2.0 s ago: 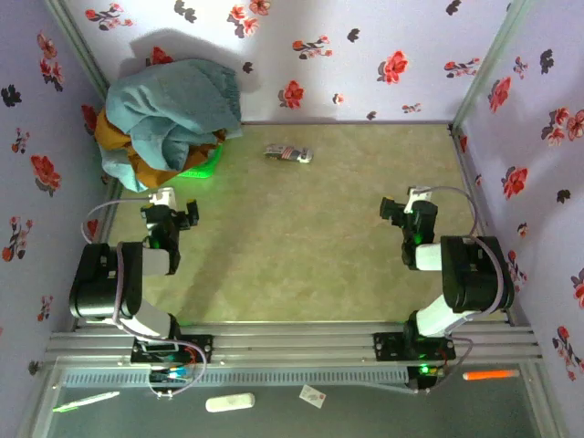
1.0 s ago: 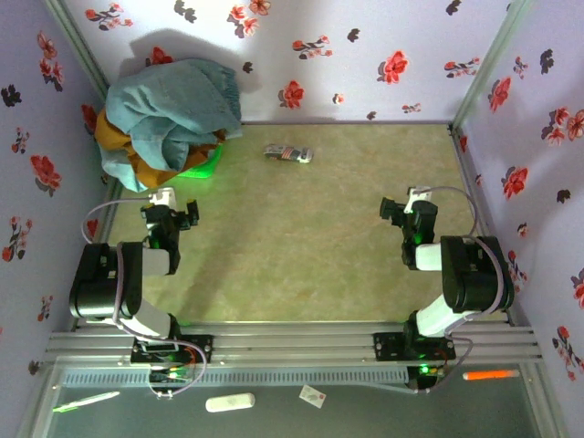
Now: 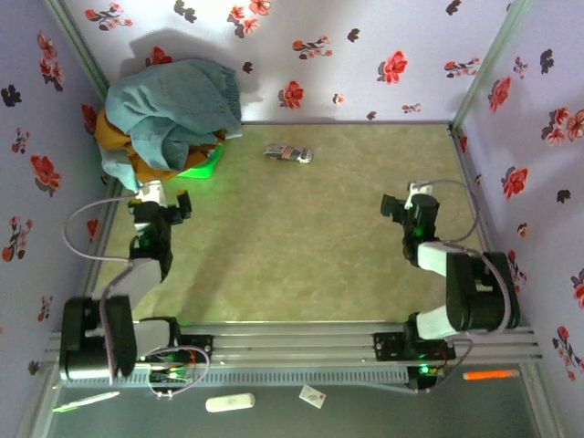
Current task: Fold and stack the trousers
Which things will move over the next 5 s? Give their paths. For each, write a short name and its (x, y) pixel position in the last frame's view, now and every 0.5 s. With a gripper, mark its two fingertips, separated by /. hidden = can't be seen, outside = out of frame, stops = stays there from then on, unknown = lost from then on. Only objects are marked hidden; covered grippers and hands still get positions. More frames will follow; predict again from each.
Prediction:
blue jeans: (173, 108) (173, 108) (173, 108) (173, 108) (173, 105) (217, 119) (259, 164) (280, 222) (284, 235) (282, 234) (278, 232)
robot's left gripper: (145, 197)/(179, 191) (110, 198)/(136, 172) (156, 137)/(195, 131) (172, 127)/(202, 136) (173, 118)/(176, 118) (208, 91)/(212, 93) (303, 104)/(306, 107) (240, 213)/(251, 217) (260, 186)/(296, 199) (323, 195)/(343, 215) (299, 175)/(300, 176)
robot's right gripper: (391, 196)/(422, 201) (411, 161)/(435, 178) (383, 181)/(405, 199) (379, 175)/(400, 194) (385, 170)/(407, 187) (384, 180)/(405, 197) (402, 174)/(422, 194) (402, 180)/(422, 200) (397, 203)/(417, 223) (406, 207)/(427, 229) (399, 205)/(416, 225)

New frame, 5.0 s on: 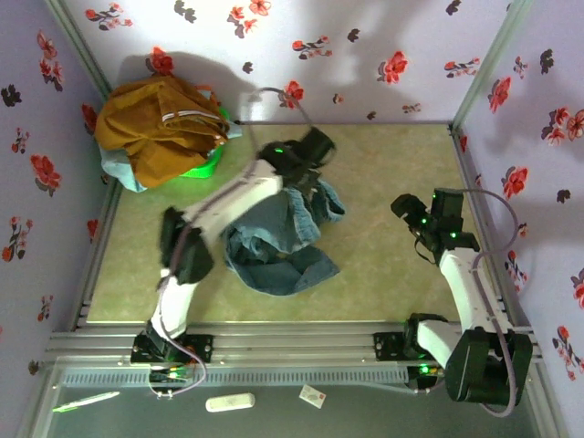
blue jeans: (278, 232) (232, 217) (227, 221) (222, 224) (217, 228) (258, 228) (271, 234) stops
robot's left gripper: (297, 174)/(298, 174) (108, 233)/(138, 213) (147, 239)/(176, 216) (162, 251)/(189, 228) (155, 250)/(182, 227) (153, 244)/(179, 221) (171, 245)/(196, 224) (178, 264)/(199, 241) (175, 269)/(194, 244) stops
robot's right gripper: (398, 205)/(416, 224) (361, 203)/(382, 218) (320, 221)/(344, 230) (273, 220)/(288, 224) (267, 220)/(267, 220) (338, 174)/(338, 174) (364, 172)/(383, 175) (283, 219)/(303, 213) (294, 218)/(294, 218) (289, 212)/(307, 208) (296, 216)/(296, 216)

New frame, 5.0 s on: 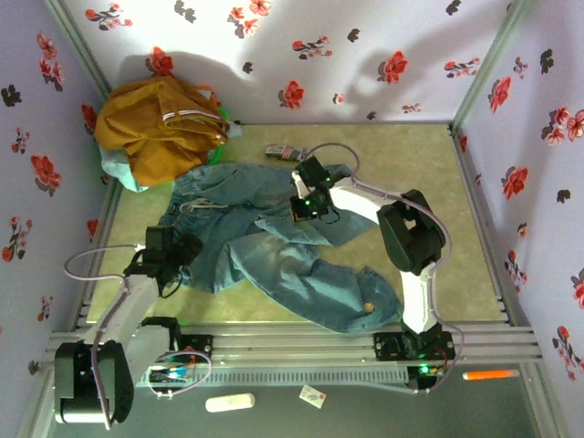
blue jeans: (272, 238) (275, 235) (287, 234) (296, 235) (295, 235) (291, 239) (291, 239) (298, 241) (299, 241) (298, 242) (293, 246)
robot's left gripper: (174, 269)/(194, 244) (174, 267)/(194, 243) (173, 258)/(192, 234) (179, 249)/(198, 225) (176, 249)/(189, 225) (158, 262)/(169, 235) (154, 264)/(166, 237) (153, 262)/(165, 235) (168, 249)/(182, 227) (172, 262)/(183, 243) (166, 288)/(172, 272)
robot's right gripper: (296, 216)/(296, 216) (302, 198)/(302, 198) (450, 170)/(457, 176) (378, 191)/(395, 202) (367, 227)/(386, 237) (360, 267)/(375, 272) (390, 255)/(391, 255) (475, 230)/(484, 244) (373, 216)/(386, 224) (354, 225)/(370, 234) (381, 184)/(394, 198)

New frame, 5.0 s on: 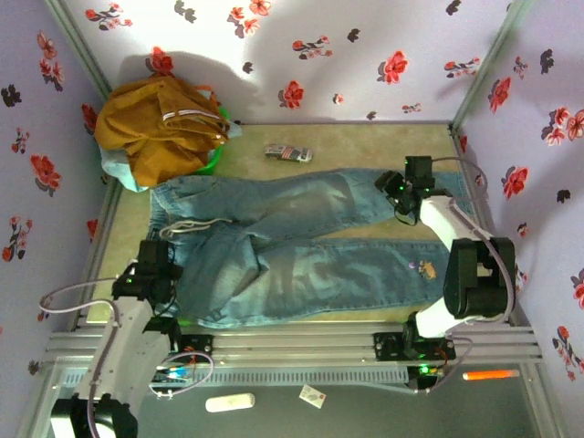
blue jeans: (293, 246) (293, 246) (287, 253) (285, 252) (284, 251) (283, 250) (284, 249) (289, 246) (289, 245) (289, 237) (287, 233)
robot's left gripper: (166, 287)/(172, 272) (194, 222)/(207, 212) (169, 259)/(175, 248) (172, 229)/(182, 214) (175, 237)/(184, 222) (162, 237)/(168, 221) (166, 240)/(178, 217) (173, 253)/(180, 232) (166, 245)/(176, 222) (173, 247)/(182, 224) (166, 242)/(175, 217)
robot's right gripper: (381, 184)/(393, 198) (348, 195)/(361, 207) (382, 188)/(393, 202) (392, 180)/(393, 181) (393, 186)/(395, 190) (365, 205)/(367, 207) (353, 249)/(353, 250) (374, 246)/(375, 247) (403, 231)/(409, 236) (418, 241)/(422, 250) (411, 224)/(415, 234)

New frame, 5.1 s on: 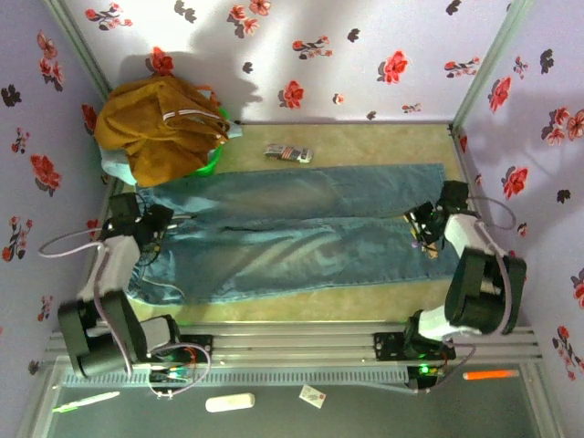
blue jeans: (287, 232) (287, 232) (287, 232) (287, 231) (289, 230) (290, 231) (289, 231) (288, 228) (286, 226) (285, 222) (281, 217)
robot's left gripper: (157, 243)/(167, 216) (139, 303)/(144, 273) (144, 313)/(147, 289) (138, 291)/(139, 287) (135, 274)/(136, 271) (136, 267)/(137, 264) (134, 261)/(134, 257) (125, 258)/(126, 254) (125, 260)/(126, 257) (124, 253)/(125, 250) (118, 231)/(119, 228)
robot's right gripper: (407, 219)/(412, 229) (374, 222)/(381, 232) (369, 220)/(378, 232) (372, 225)/(381, 236) (409, 246)/(419, 265) (423, 275)/(431, 296) (428, 291)/(428, 291) (434, 262)/(434, 263) (430, 255)/(430, 255) (429, 245)/(429, 245) (432, 202)/(432, 202)

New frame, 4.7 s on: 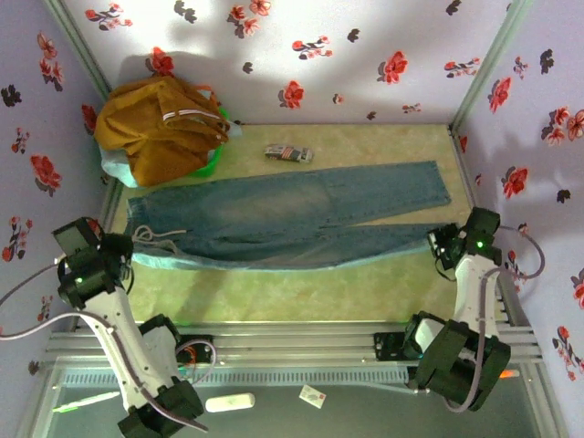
blue jeans: (285, 221) (278, 214) (273, 208) (274, 210) (276, 212) (280, 218) (283, 224) (283, 224) (275, 224) (266, 225) (257, 225)
robot's left gripper: (123, 249)/(124, 245) (119, 218)/(120, 214) (124, 196)/(125, 193) (118, 206)/(129, 177) (157, 246)/(164, 229) (161, 250)/(164, 237) (150, 262)/(152, 247) (192, 237)/(202, 221) (168, 250)/(172, 233) (154, 253)/(158, 233) (188, 246)/(199, 226)
robot's right gripper: (431, 241)/(431, 241) (420, 173)/(420, 174) (403, 154)/(403, 154) (399, 152)/(409, 161) (328, 181)/(328, 181) (332, 209)/(332, 209) (345, 218)/(350, 221) (385, 209)/(392, 215) (378, 220)/(384, 228) (370, 210)/(377, 218) (426, 202)/(435, 212)

